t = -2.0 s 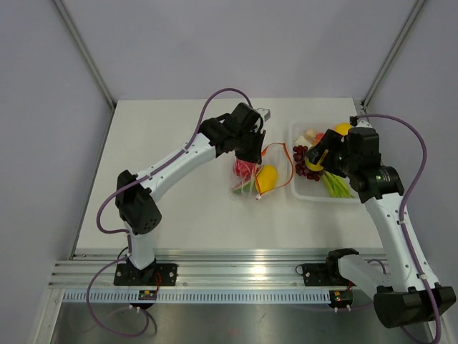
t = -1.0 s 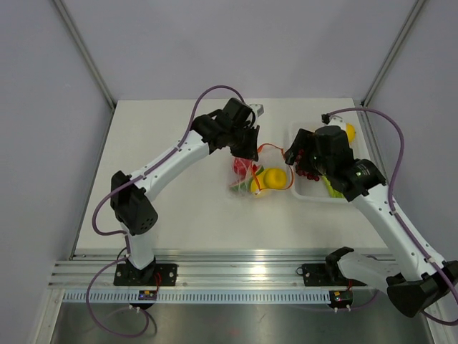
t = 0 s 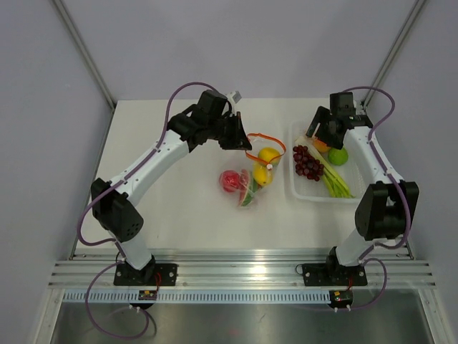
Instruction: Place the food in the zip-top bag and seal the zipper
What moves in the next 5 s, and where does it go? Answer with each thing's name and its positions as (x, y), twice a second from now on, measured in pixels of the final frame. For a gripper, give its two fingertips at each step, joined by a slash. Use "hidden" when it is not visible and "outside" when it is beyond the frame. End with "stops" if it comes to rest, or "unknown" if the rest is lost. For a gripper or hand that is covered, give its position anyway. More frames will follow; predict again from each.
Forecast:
round yellow lemon: (268, 157) (268, 161) (269, 163) (269, 164) stops
garlic bulb: (310, 135) (310, 135) (310, 135) (310, 135) (309, 128) (280, 145) (242, 170) (227, 182) stops
oval yellow mango: (263, 173) (256, 176) (256, 177) stops
round red fruit: (230, 181) (226, 169) (228, 169) stops
watermelon slice: (247, 189) (236, 185) stops
robot's right gripper: (309, 136)/(327, 144) (305, 131)/(321, 138) (303, 132)/(317, 137) (306, 133)/(314, 136) (315, 124)/(323, 127) (276, 149)/(285, 150) (258, 152)/(279, 155) (323, 125)/(345, 136) (334, 127)/(357, 133) (333, 131)/(354, 135) (334, 133)/(352, 139)

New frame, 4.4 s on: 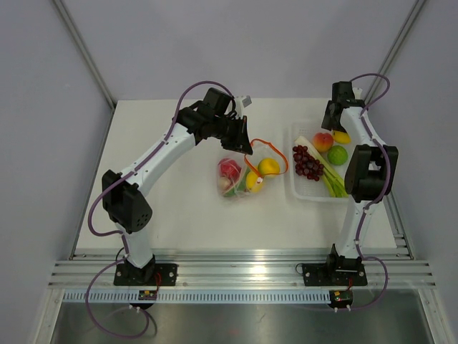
large yellow lemon: (343, 133) (343, 135) (332, 138) (307, 142) (283, 146) (261, 154) (239, 159) (236, 159) stops
robot's right gripper: (332, 130)/(355, 135) (335, 132)/(353, 137) (335, 131)/(354, 141) (315, 136)/(333, 146) (271, 144)/(290, 150) (253, 149)/(274, 154) (260, 144)/(272, 147) (327, 136)/(343, 146) (330, 151)/(350, 162) (331, 152)/(351, 162) (331, 153)/(345, 160)

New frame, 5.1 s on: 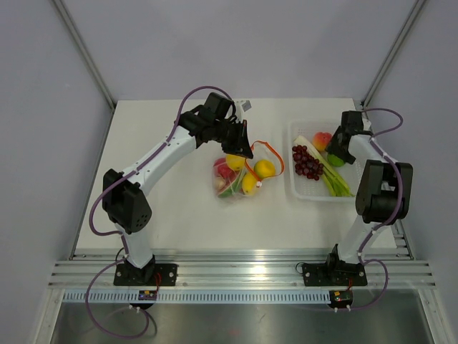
clear zip-top bag with orange zipper: (245, 172) (248, 173) (251, 176) (254, 178) (253, 178) (253, 178) (252, 177) (240, 175) (240, 169) (246, 167) (246, 167)
round yellow lemon: (265, 170) (267, 173) (274, 174) (279, 175) (277, 176) (276, 176) (273, 174) (257, 168) (247, 163) stops
large yellow lemon: (235, 161) (238, 161) (243, 165) (247, 168) (246, 167) (246, 167) (245, 166) (233, 161) (235, 155) (246, 155) (246, 156)
garlic bulb: (220, 183) (221, 182) (228, 188) (234, 194) (231, 193) (229, 191) (230, 194) (218, 191) hidden hidden hidden
round green vegetable: (336, 157) (343, 148) (297, 159) (262, 167) (259, 170) (256, 173) (251, 174) (233, 174) (230, 176) (237, 178) (236, 179)
oval yellow mango: (250, 183) (251, 184) (258, 187) (264, 189) (263, 190) (261, 190) (259, 191) (247, 189) (248, 183) (256, 179) (256, 180)
round red fruit: (224, 168) (225, 167) (231, 173) (236, 179) (235, 177) (234, 175) (233, 177) (219, 173) hidden hidden hidden
watermelon slice: (231, 186) (231, 186) (238, 191) (244, 197) (241, 196) (239, 196) (239, 198) (226, 196) (232, 191) (245, 190) (244, 191)
robot's left gripper: (253, 156)/(253, 156) (256, 159)/(256, 159) (259, 159)/(259, 159) (260, 156)/(260, 156) (260, 156)/(260, 156) (258, 156)/(258, 156) (257, 157)/(257, 157) (249, 154)/(249, 154) (249, 158)/(249, 158) (247, 157)/(247, 157) (242, 152)/(242, 152)
robot's right gripper: (332, 153)/(345, 161) (338, 144)/(353, 153) (279, 153)/(293, 158) (253, 161)/(272, 166) (279, 155)/(297, 161) (289, 175)/(306, 182) (288, 172)/(288, 172) (270, 156)/(270, 156) (260, 161)/(260, 161) (246, 145)/(255, 146) (259, 149)/(279, 150)

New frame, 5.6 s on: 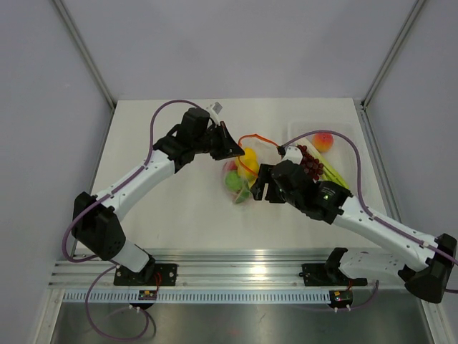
clear zip-top bag with orange zipper: (245, 168) (245, 168) (241, 169) (240, 173) (243, 177) (246, 182) (245, 181) (230, 181) (230, 181) (235, 179) (235, 181)
round yellow lemon: (248, 166) (248, 166) (244, 166) (240, 170) (238, 175) (237, 180) (237, 181) (225, 180) stops
large yellow lemon: (247, 157) (246, 157) (240, 157) (236, 162) (235, 168) (235, 173) (231, 176) (212, 186) (212, 184) (219, 179) (218, 179)
round green vegetable: (235, 181) (235, 181) (234, 182) (234, 188) (237, 194) (240, 200) (244, 199) (236, 199) stops
oval yellow mango: (255, 181) (255, 181) (253, 179) (252, 179) (254, 181) (256, 182) (255, 177) (240, 172) (239, 172) (243, 174) (243, 177)
round red fruit: (233, 169) (232, 170) (228, 173) (229, 180) (233, 187) (237, 194) (236, 196) (221, 202) (219, 201) (222, 197) (223, 199)
watermelon slice: (243, 193) (243, 193) (245, 194) (248, 197) (253, 200) (258, 203) (262, 197) (251, 192) (249, 192) (252, 193) (251, 197)
robot's left gripper: (244, 152)/(244, 152) (244, 152)/(244, 152) (242, 152)/(242, 152) (210, 149)/(226, 153) (217, 146)/(225, 162) (234, 152)/(237, 171) (232, 175)/(233, 181) (224, 166)/(224, 166) (221, 163)/(226, 178) (233, 156)/(238, 169) (239, 164)/(239, 164)
robot's right gripper: (252, 188)/(272, 190) (253, 180)/(263, 181) (255, 174)/(257, 174) (246, 163)/(247, 163) (252, 168)/(252, 166) (250, 169)/(251, 168) (252, 168)/(253, 167) (239, 154)/(240, 153) (239, 157)/(239, 156) (241, 161)/(242, 160) (250, 160)/(254, 152)

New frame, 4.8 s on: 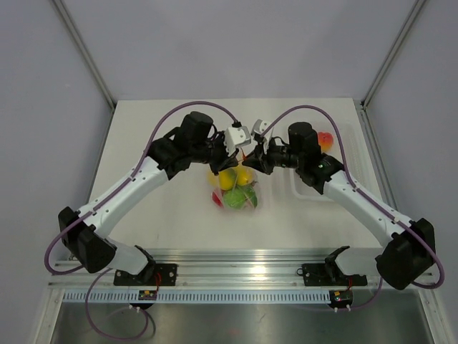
clear zip-top bag with orange zipper: (234, 180) (236, 185) (237, 187) (235, 186) (235, 186) (234, 186) (233, 186) (232, 187) stops
round yellow lemon: (227, 179) (227, 184) (226, 187) (224, 187) (225, 187) (224, 187) (223, 187) (223, 190) (223, 192) stops
large yellow lemon: (218, 178) (219, 183) (219, 186) (217, 185) (217, 186) (216, 186) (215, 186) (215, 188) stops
round green vegetable: (235, 198) (237, 203) (238, 205) (237, 204) (236, 205) (236, 205) (237, 204) (239, 203) stops
oval yellow mango: (243, 176) (243, 180) (243, 182) (241, 180) (242, 181) (241, 181) (240, 180) (238, 181) stops
round red fruit: (222, 197) (226, 203) (227, 207) (225, 205) (225, 206) (224, 206) (225, 205) (227, 205) stops
robot's left gripper: (238, 164)/(238, 164) (237, 166)/(237, 166) (238, 165)/(238, 165) (239, 166)/(239, 166) (237, 168)/(237, 168) (237, 168)/(237, 168) (236, 168)/(236, 168) (232, 163)/(237, 174) (239, 152)/(241, 166) (242, 164)/(242, 172) (244, 166)/(245, 175)
robot's right gripper: (243, 162)/(244, 160) (255, 165)/(261, 156) (248, 172)/(252, 166) (240, 174)/(243, 168) (243, 170)/(253, 156) (240, 170)/(245, 163) (238, 168)/(241, 165) (238, 167)/(238, 167) (237, 170)/(237, 170) stops

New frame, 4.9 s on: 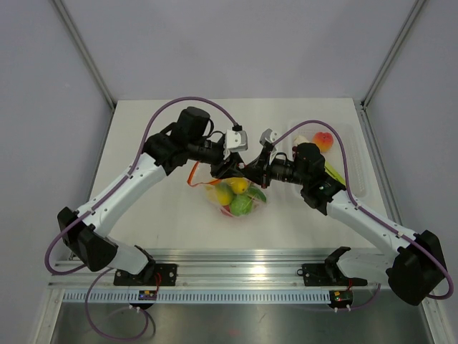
clear zip-top bag with orange zipper: (231, 189) (231, 189) (231, 189) (233, 191) (245, 190) (245, 184) (243, 178) (241, 172) (231, 162) (211, 136) (202, 150)
round yellow lemon: (223, 193) (224, 194) (224, 195) (226, 196) (239, 194) (244, 186) (241, 177) (238, 171) (230, 160) (213, 137) (193, 159)
large yellow lemon: (215, 191) (215, 191) (215, 191) (218, 193) (231, 194) (233, 191) (227, 182) (224, 175) (214, 163) (194, 138) (206, 140)
round green vegetable: (241, 205) (241, 205) (242, 205) (243, 208) (259, 203) (264, 195) (258, 192) (253, 187) (242, 175) (220, 148) (193, 144)
oval yellow mango: (238, 184) (239, 184) (239, 184) (241, 186) (253, 182) (259, 175) (258, 169) (256, 163) (245, 152) (225, 126) (210, 155)
round red fruit: (230, 206) (231, 206) (232, 206) (234, 209) (249, 206) (250, 202) (241, 198) (236, 191) (224, 179) (200, 150) (182, 156)
watermelon slice: (257, 194) (257, 194) (258, 193) (260, 198) (273, 193) (272, 187) (272, 183) (267, 178) (263, 176) hidden (189, 137)
robot's left gripper: (245, 166)/(245, 175) (244, 166)/(245, 174) (245, 168)/(245, 172) (245, 170)/(245, 170) (245, 170)/(245, 170) (232, 171)/(232, 172) (210, 166)/(210, 166) (197, 161)/(197, 161) (189, 155)/(189, 155) (172, 118)/(172, 118) (162, 133)/(184, 140)
robot's right gripper: (237, 172)/(237, 172) (238, 172)/(238, 172) (238, 172)/(238, 172) (240, 174)/(240, 174) (253, 169)/(253, 169) (267, 159)/(267, 159) (271, 154)/(271, 154) (269, 149)/(269, 149) (261, 147)/(261, 147) (245, 111)/(245, 110) (249, 136)/(270, 132)

